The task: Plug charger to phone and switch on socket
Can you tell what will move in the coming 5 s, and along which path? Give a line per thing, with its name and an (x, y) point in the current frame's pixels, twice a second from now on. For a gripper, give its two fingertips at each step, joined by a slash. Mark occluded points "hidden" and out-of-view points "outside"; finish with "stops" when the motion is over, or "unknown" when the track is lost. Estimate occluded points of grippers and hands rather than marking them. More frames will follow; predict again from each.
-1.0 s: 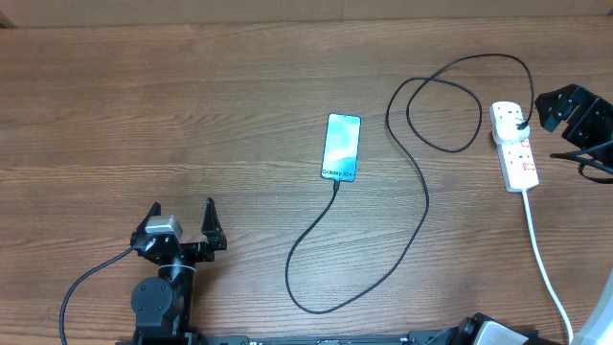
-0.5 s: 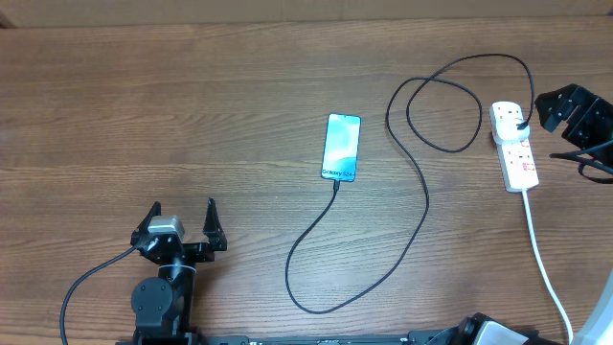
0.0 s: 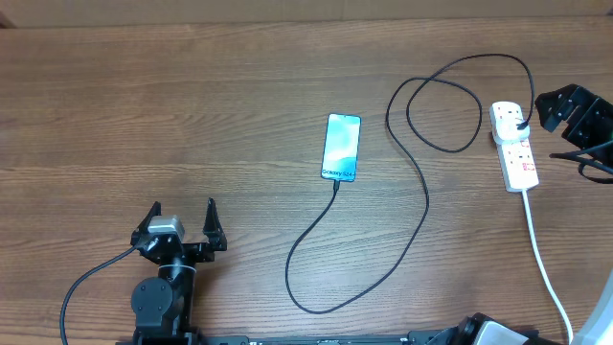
robot's right gripper: (541, 102)/(585, 127) (541, 102)/(585, 127) (541, 102)/(585, 127) (541, 102)/(585, 128) (529, 78)/(578, 96) (453, 98)/(503, 92) (424, 165)/(472, 150) (422, 183)/(469, 169) (419, 197)/(464, 185) (417, 204)/(462, 193) (427, 198)/(475, 189)

